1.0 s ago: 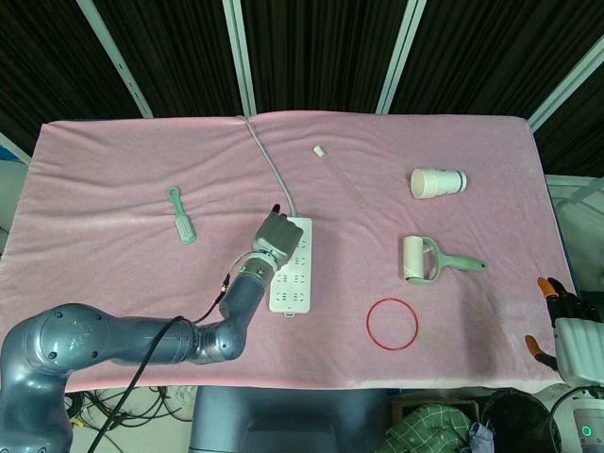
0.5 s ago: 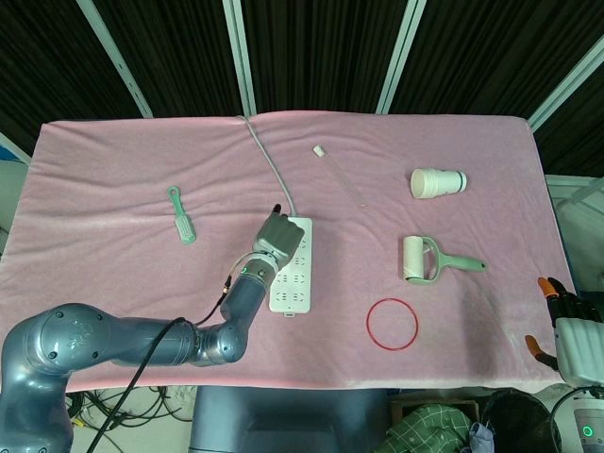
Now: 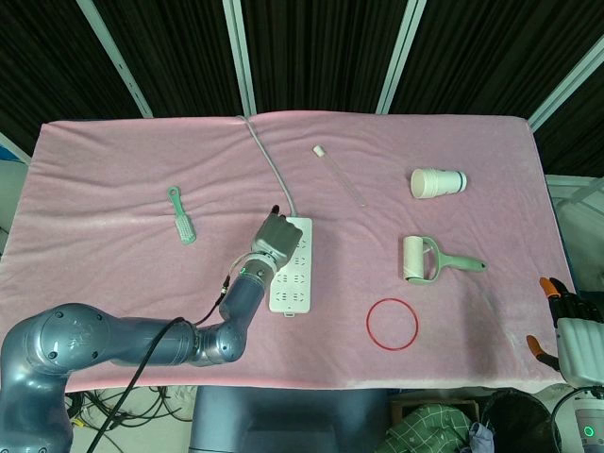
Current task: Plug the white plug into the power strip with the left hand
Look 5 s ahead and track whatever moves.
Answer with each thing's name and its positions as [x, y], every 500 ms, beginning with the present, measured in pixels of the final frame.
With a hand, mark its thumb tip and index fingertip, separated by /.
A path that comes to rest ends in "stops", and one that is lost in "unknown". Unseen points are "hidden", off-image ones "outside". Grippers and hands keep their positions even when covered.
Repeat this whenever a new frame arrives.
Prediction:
left robot hand: [280, 254]/[287, 240] [280, 254]/[287, 240] [281, 256]/[288, 242] [280, 254]/[287, 240] [279, 254]/[286, 240] [281, 255]/[287, 241] [283, 257]/[291, 243] [286, 259]/[293, 245] [285, 260]/[292, 246] [290, 261]/[302, 238] [256, 270]/[274, 228]

